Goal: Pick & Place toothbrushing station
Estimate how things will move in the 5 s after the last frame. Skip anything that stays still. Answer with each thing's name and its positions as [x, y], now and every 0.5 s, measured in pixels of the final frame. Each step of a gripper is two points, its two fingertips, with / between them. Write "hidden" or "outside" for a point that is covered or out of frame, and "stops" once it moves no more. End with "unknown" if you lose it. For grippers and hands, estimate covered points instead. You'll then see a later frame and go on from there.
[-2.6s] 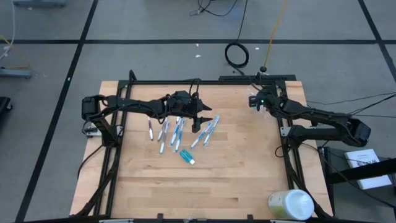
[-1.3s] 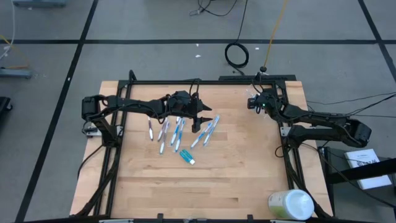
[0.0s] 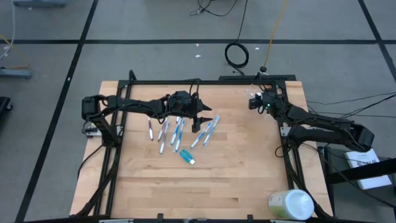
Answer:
teal toothpaste tube with white cap: [187, 157] [187, 157] [187, 157] [187, 157] [187, 157] [187, 157] [188, 158] [190, 155] [196, 142] [202, 129] [207, 123]
robot's left gripper: [211, 110]/[212, 119] [208, 113]/[209, 122] [191, 141]/[187, 149] [185, 146]/[181, 154] [186, 150]/[182, 158] [188, 153]/[183, 160] [187, 151]/[183, 159] [186, 152]/[183, 158] [185, 149]/[183, 155] [195, 141]/[193, 146] [210, 112]/[208, 118]
robot's right gripper: [255, 94]/[261, 93] [250, 90]/[254, 88] [242, 99]/[245, 93] [240, 119]/[241, 109] [240, 120]/[241, 109] [240, 121]/[241, 109] [240, 121]/[241, 109] [240, 121]/[241, 109] [240, 121]/[241, 109] [240, 121]/[241, 109] [239, 114]/[242, 103]

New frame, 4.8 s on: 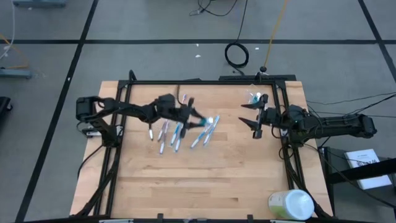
teal toothpaste tube with white cap: [205, 121] [211, 125] [216, 129] [217, 131] [218, 134] [218, 135] [218, 136] [218, 136] [218, 136] [219, 135] [224, 129]
robot's left gripper: [207, 120]/[205, 126] [219, 116]/[218, 122] [220, 130]/[218, 135] [219, 132]/[217, 137] [218, 132]/[216, 137] [218, 136]/[216, 140] [219, 135]/[217, 140] [219, 135]/[217, 140] [219, 135]/[217, 140] [219, 135]/[217, 140] [225, 127]/[223, 136]
robot's right gripper: [240, 116]/[242, 105] [235, 115]/[237, 105] [232, 122]/[233, 110] [225, 129]/[225, 118] [226, 140]/[224, 129] [224, 140]/[222, 129] [225, 140]/[223, 130] [223, 138]/[222, 131] [223, 138]/[222, 132] [224, 137]/[223, 133] [227, 132]/[227, 128]

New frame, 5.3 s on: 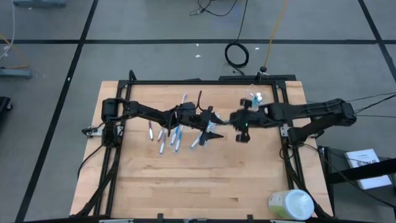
teal toothpaste tube with white cap: [230, 123] [249, 103] [264, 88] [263, 91] [262, 95] stops
robot's right gripper: [232, 122]/[233, 118] [253, 93]/[256, 90] [270, 89]/[273, 88] [268, 89]/[271, 89] [267, 90]/[270, 89] [266, 91]/[270, 90] [265, 92]/[268, 91] [263, 93]/[266, 93] stops

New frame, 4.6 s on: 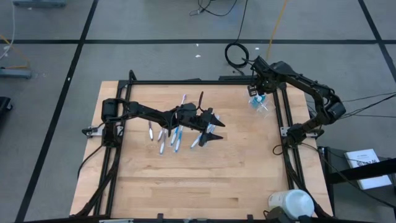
robot's left gripper: [225, 126]/[223, 138] [225, 127]/[222, 138] [224, 127]/[222, 138] [224, 127]/[222, 138] [224, 127]/[222, 138] [224, 127]/[222, 138] [224, 127]/[222, 138] [224, 127]/[222, 138] [224, 127]/[222, 138] [224, 128]/[222, 139] [197, 111]/[200, 123]
robot's right gripper: [262, 94]/[265, 93] [262, 94]/[265, 93] [262, 94]/[265, 93] [262, 96]/[266, 95] [262, 97]/[265, 96] [262, 97]/[267, 95] [263, 94]/[268, 93] [260, 94]/[264, 93] [253, 96]/[256, 93] [236, 139]/[235, 134] [238, 148]/[236, 143]

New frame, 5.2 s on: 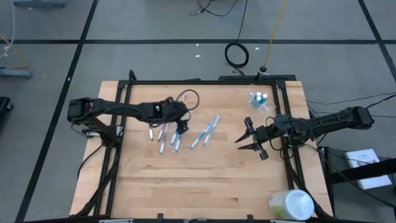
purple and white toothbrush: [150, 125] [150, 125] [148, 127] [148, 128] [149, 128] [157, 120] [184, 110] [201, 115] [206, 118] stops
robot's left gripper: [182, 109]/[187, 119] [145, 114]/[155, 119] [138, 126]/[149, 128] [139, 130]/[148, 132] [144, 131]/[146, 132] [154, 121]/[155, 121] [186, 108]/[187, 109] [203, 115]/[203, 116] [208, 119]/[208, 120] stops
robot's right gripper: [238, 148]/[236, 143] [236, 145]/[235, 140] [236, 143]/[234, 138] [236, 143]/[234, 138] [236, 143]/[234, 138] [236, 143]/[234, 138] [230, 129]/[230, 124] [218, 114]/[221, 108] [208, 113]/[210, 106] [208, 120]/[208, 114] [207, 118]/[208, 112]

